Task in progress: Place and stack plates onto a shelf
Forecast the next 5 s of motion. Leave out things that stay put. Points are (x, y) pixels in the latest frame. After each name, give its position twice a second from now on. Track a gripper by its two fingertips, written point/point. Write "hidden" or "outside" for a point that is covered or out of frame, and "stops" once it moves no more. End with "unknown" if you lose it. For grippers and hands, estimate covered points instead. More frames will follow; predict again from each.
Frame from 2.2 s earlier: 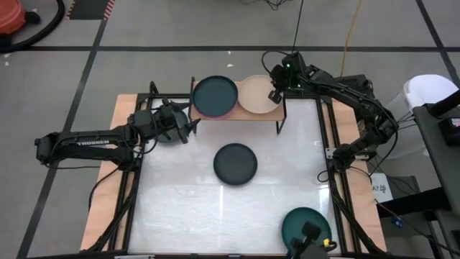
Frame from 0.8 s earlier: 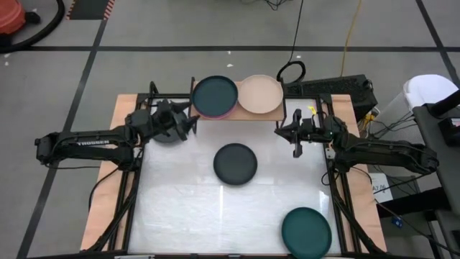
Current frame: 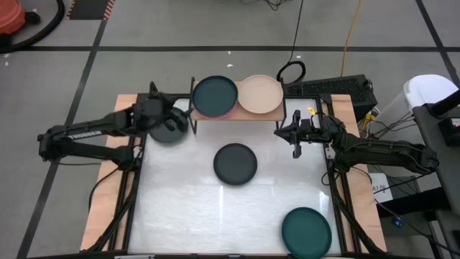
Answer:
dark gray plate: (169, 125) (169, 125) (169, 125) (169, 125) (166, 121) (152, 102) (202, 70) (234, 74) (259, 87) (263, 91) (261, 92)
robot's left gripper: (181, 97)/(194, 108) (169, 116)/(182, 127) (165, 134)/(178, 143) (169, 136)/(181, 145) (174, 141)/(174, 141) (169, 123)/(170, 124) (213, 88)/(213, 88) (250, 95)/(250, 95) (263, 100)/(263, 102) (261, 99)/(262, 104) (249, 86)/(254, 98)
robot's right gripper: (274, 132)/(274, 131) (274, 132)/(274, 131) (274, 132)/(274, 131) (274, 132)/(274, 131) (274, 132)/(274, 131) (274, 132)/(274, 131) (274, 131)/(274, 130) (287, 122)/(287, 121) stops

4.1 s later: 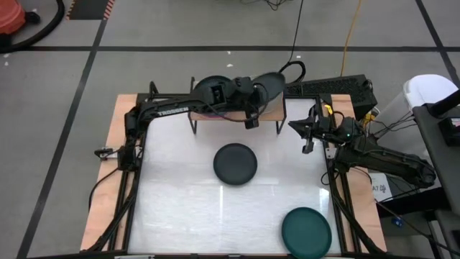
robot's left gripper: (263, 101)/(264, 103) (260, 97)/(262, 105) (243, 86)/(247, 99) (212, 113)/(217, 125) (208, 123)/(212, 134) stops
robot's right gripper: (288, 122)/(288, 121) (288, 122)/(288, 121) (287, 124)/(287, 123) (287, 122)/(288, 121) (280, 122)/(280, 121) (279, 160)/(278, 160) (293, 183)/(293, 182) (294, 201)/(292, 196) (297, 207)/(295, 201) (295, 206)/(292, 200) (297, 214)/(294, 208)

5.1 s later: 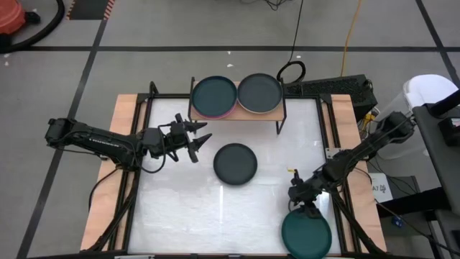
green plate: (306, 233) (294, 182) (282, 131) (270, 81) (264, 86) (261, 90) stops
robot's left gripper: (208, 124)/(212, 134) (208, 124)/(212, 134) (207, 121)/(212, 131) (207, 120)/(212, 130) (207, 121)/(212, 130) (207, 120)/(212, 130) (207, 120)/(212, 130) (221, 136)/(224, 147) (238, 165)/(237, 176) (234, 181)/(233, 192) (229, 184)/(229, 184)
robot's right gripper: (297, 214)/(294, 208) (293, 202)/(293, 202) (280, 124)/(280, 124) (296, 70)/(296, 70) (280, 65)/(280, 65) (276, 74)/(277, 73) (276, 73)/(281, 67) (280, 104)/(282, 97) (284, 117)/(286, 110) (284, 121)/(285, 114) (284, 121)/(285, 114)

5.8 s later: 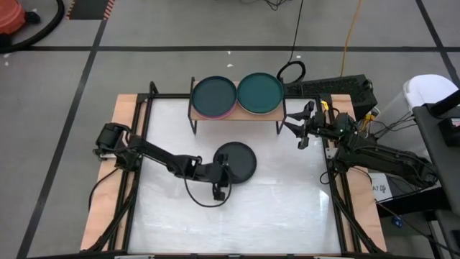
robot's left gripper: (238, 179)/(238, 181) (241, 178)/(242, 181) (231, 179)/(231, 181) (231, 178)/(231, 180) (235, 177)/(235, 180) (233, 177)/(234, 179) (235, 178)/(235, 180) (236, 175)/(236, 177) (237, 171)/(237, 173) (234, 173)/(236, 182) (229, 181)/(231, 191)

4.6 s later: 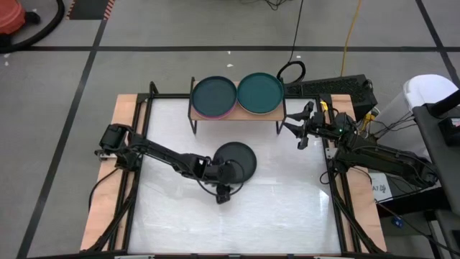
dark gray plate: (235, 163) (236, 164) (229, 162) (233, 151) (242, 131) (250, 110) (258, 89) (260, 88) (260, 91) stops
robot's left gripper: (233, 178)/(234, 188) (230, 181)/(232, 192) (231, 184)/(232, 186) (236, 176)/(236, 176) (241, 148)/(241, 148) (248, 111)/(248, 111) (258, 103)/(258, 103) (260, 112)/(260, 113) (259, 113)/(259, 113) (261, 111)/(260, 114) (260, 102)/(261, 109)

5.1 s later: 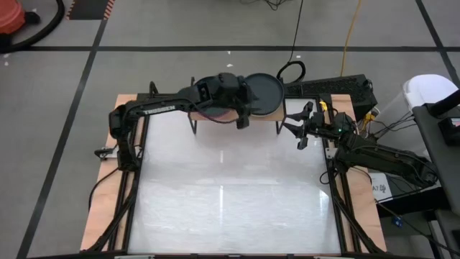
robot's left gripper: (259, 100)/(260, 109) (241, 107)/(242, 107) (218, 120)/(218, 120) (184, 127)/(184, 128) (180, 131)/(180, 131) (175, 134)/(175, 134) (179, 136)/(179, 136) (182, 140)/(182, 140) stops
robot's right gripper: (282, 122)/(284, 115) (282, 122)/(284, 115) (282, 122)/(284, 115) (282, 122)/(284, 116) (286, 120)/(288, 113) (296, 128)/(297, 122) (299, 138)/(298, 131) (292, 140)/(291, 134) stops

